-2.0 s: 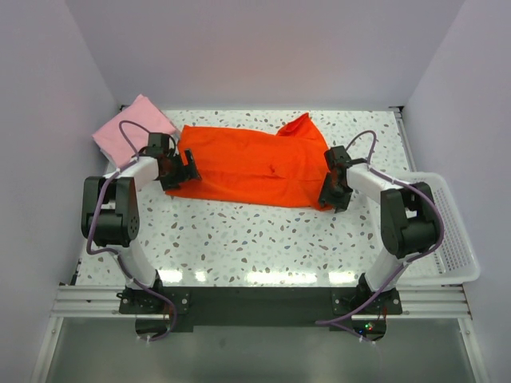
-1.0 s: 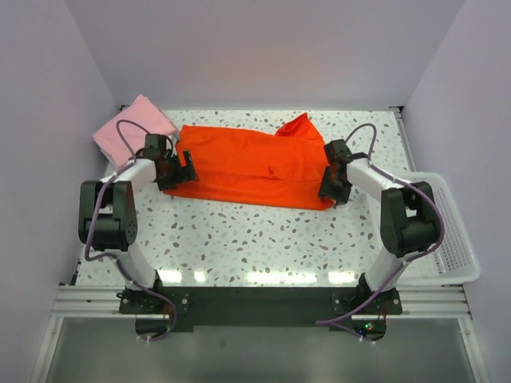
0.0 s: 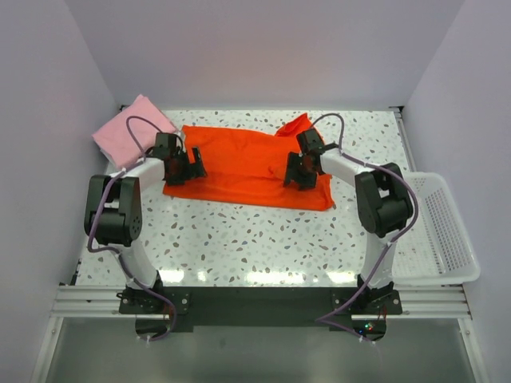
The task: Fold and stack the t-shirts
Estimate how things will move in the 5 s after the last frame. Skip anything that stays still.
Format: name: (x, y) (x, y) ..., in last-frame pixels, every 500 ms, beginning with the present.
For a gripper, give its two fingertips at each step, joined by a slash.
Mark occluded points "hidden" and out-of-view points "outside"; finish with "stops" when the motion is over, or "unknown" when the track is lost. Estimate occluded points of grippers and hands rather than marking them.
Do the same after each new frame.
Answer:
orange t-shirt: (253, 166) (253, 181) (254, 197) (253, 202) (254, 206) (257, 216) (262, 226) stops
robot's left gripper: (185, 183)/(207, 176) (181, 200)/(203, 190) (180, 222)/(202, 212) (179, 210)/(201, 198) (182, 211)/(204, 201) (182, 227)/(203, 216) (183, 233)/(204, 220) (177, 198)/(198, 184) (170, 189)/(191, 175) (170, 190)/(190, 175) (166, 184)/(187, 171)
robot's right gripper: (285, 186)/(299, 189) (289, 200)/(303, 204) (299, 223)/(314, 227) (292, 200)/(308, 204) (288, 206)/(303, 210) (294, 217)/(309, 221) (299, 225)/(315, 229) (299, 174)/(315, 178) (300, 161)/(315, 166) (304, 162)/(308, 163) (305, 166)/(306, 167)

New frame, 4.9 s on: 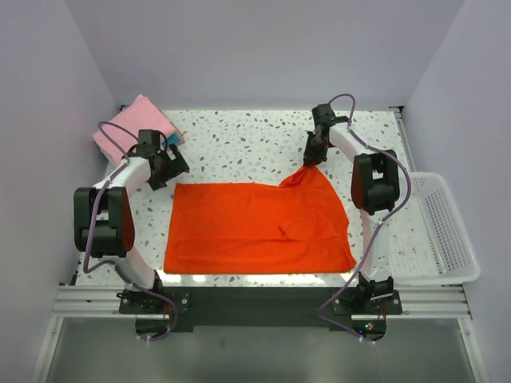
orange t-shirt: (262, 226) (262, 226) (262, 226) (263, 222) (265, 207) (264, 206) (260, 211) (259, 216) (260, 218) stops
robot's left gripper: (167, 185)/(188, 171) (170, 184)/(183, 177) (177, 185)/(180, 184) (181, 181)/(181, 181) (187, 164)/(187, 164) (187, 162)/(187, 162) (182, 169)/(182, 169) (180, 175)/(180, 175) (176, 182)/(176, 182) (172, 197)/(176, 196) (164, 188)/(185, 182)
robot's right gripper: (305, 165)/(307, 166) (305, 166)/(305, 166) (305, 166)/(305, 166) (304, 160)/(305, 161) (304, 146)/(305, 146) (311, 154)/(311, 154) (310, 184)/(310, 184) (317, 198)/(317, 198) (320, 212)/(320, 212) (320, 219)/(320, 219) (317, 211)/(331, 217)

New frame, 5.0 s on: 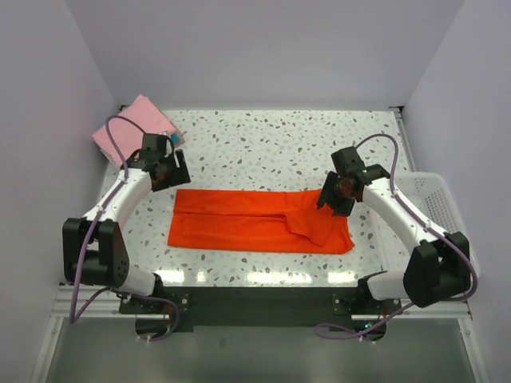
orange t-shirt: (260, 221) (260, 221) (260, 221) (260, 221) (259, 223) (259, 223) (259, 223) (259, 223) (251, 209) (248, 201) (248, 199)
robot's left gripper: (168, 187)/(189, 181) (183, 195)/(201, 189) (181, 202)/(199, 196) (180, 204)/(199, 198) (176, 209)/(195, 201) (179, 196)/(199, 189) (190, 202)/(210, 196) (193, 215)/(213, 210) (195, 225)/(215, 220) (197, 222)/(217, 216) (199, 233)/(219, 226)
robot's right gripper: (319, 207)/(332, 214) (327, 194)/(339, 199) (332, 193)/(344, 197) (335, 195)/(337, 195) (339, 198)/(339, 198) (327, 181)/(340, 185) (305, 206)/(319, 210) (306, 218)/(320, 221) (294, 178)/(308, 181) (276, 153)/(291, 156) (282, 161)/(297, 163)

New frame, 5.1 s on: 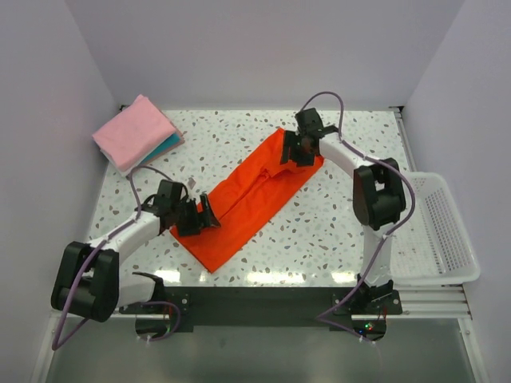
orange t-shirt: (248, 199) (255, 196) (266, 199) (272, 199) stops
robot's left gripper: (200, 232)/(220, 225) (211, 234)/(231, 228) (239, 244)/(259, 242) (256, 246)/(277, 246) (241, 228)/(265, 231) (212, 253)/(235, 254) (211, 260)/(231, 260) (217, 259)/(235, 259) (220, 260)/(234, 260) (223, 263)/(231, 263) (228, 266)/(231, 265)
robot's right gripper: (282, 163)/(297, 165) (290, 161)/(305, 163) (288, 150)/(302, 153) (284, 146)/(298, 148) (285, 149)/(300, 151) (281, 237)/(298, 238) (280, 279)/(296, 280) (283, 272)/(297, 275) (286, 276)/(298, 279) (284, 277)/(294, 279) (285, 278)/(288, 279)

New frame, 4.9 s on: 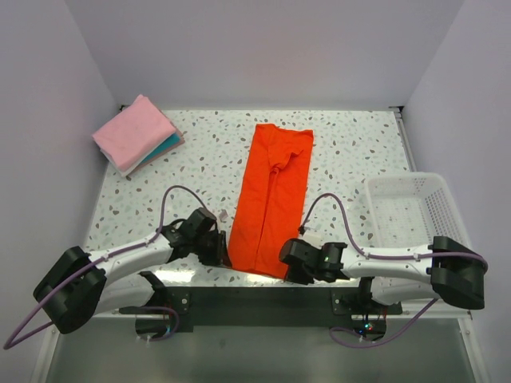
orange t-shirt: (271, 201) (272, 201) (275, 191) (277, 179) (279, 174) (279, 168) (279, 163) stops
robot's left gripper: (227, 265)/(231, 265) (230, 262)/(231, 262) (239, 237)/(240, 237) (245, 215)/(245, 215) (253, 188)/(253, 188) (254, 170)/(255, 170) (253, 158)/(256, 157) (242, 157)/(259, 151) (237, 191)/(254, 187) (235, 196)/(252, 192) (236, 196)/(252, 192)
robot's right gripper: (285, 278)/(288, 279) (289, 276)/(290, 276) (295, 254)/(295, 254) (307, 221)/(307, 221) (309, 191)/(309, 191) (309, 174)/(309, 174) (306, 161)/(306, 161) (294, 145)/(315, 151) (297, 185)/(317, 190) (301, 199)/(315, 204) (304, 205)/(311, 208)

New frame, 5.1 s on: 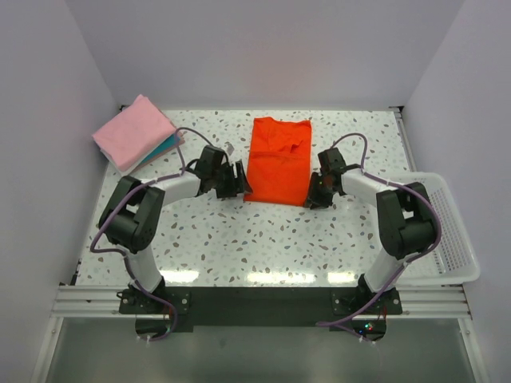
orange t-shirt: (279, 162) (279, 162) (279, 162) (278, 163) (276, 174) (273, 205) (275, 225) (277, 228) (277, 224) (276, 218) (275, 215)
robot's left gripper: (237, 195)/(252, 191) (241, 194)/(251, 192) (244, 198)/(251, 196) (250, 201)/(250, 201) (246, 211)/(246, 211) (235, 246)/(236, 246) (233, 248)/(233, 248) (237, 239)/(237, 239) (237, 223)/(237, 223) (236, 208)/(236, 208) (236, 201)/(236, 201)
robot's right gripper: (304, 205)/(310, 207) (305, 205)/(306, 206) (305, 205)/(306, 206) (306, 205)/(306, 206) (308, 214)/(308, 215) (309, 244)/(309, 244) (322, 242)/(322, 242) (323, 226)/(323, 227) (317, 206)/(318, 206) (312, 190)/(312, 190) (308, 186)/(308, 186)

